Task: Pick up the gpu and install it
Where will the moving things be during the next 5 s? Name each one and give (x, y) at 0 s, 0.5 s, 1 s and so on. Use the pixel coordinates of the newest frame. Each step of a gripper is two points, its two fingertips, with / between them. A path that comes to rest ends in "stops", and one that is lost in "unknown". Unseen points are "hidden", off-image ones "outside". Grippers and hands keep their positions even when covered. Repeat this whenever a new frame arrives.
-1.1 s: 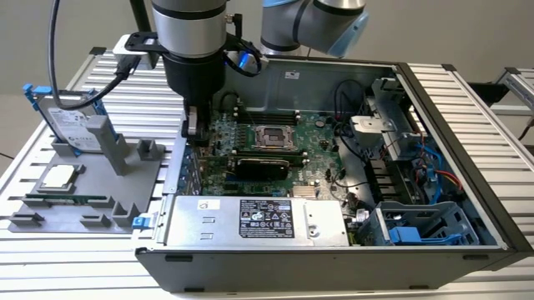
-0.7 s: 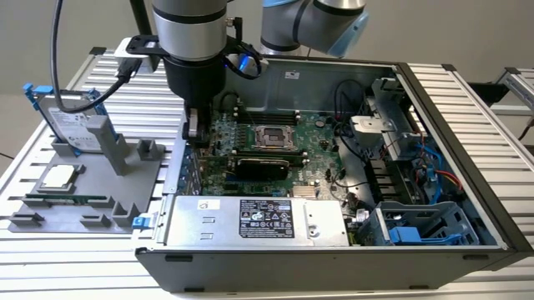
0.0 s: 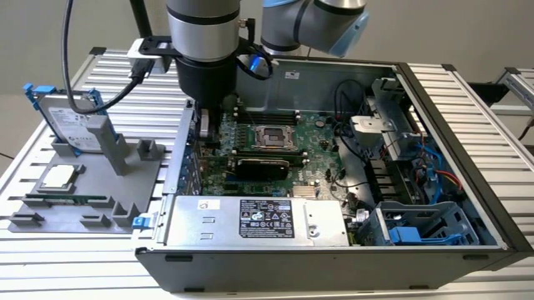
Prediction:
gripper: (214, 145)/(214, 145) (221, 145)/(221, 145) (228, 145)/(228, 145) (236, 146)/(236, 146) (245, 150)/(245, 150) (248, 153)/(248, 153) (251, 156)/(251, 156) (253, 158)/(253, 158) (254, 160)/(254, 160) stops

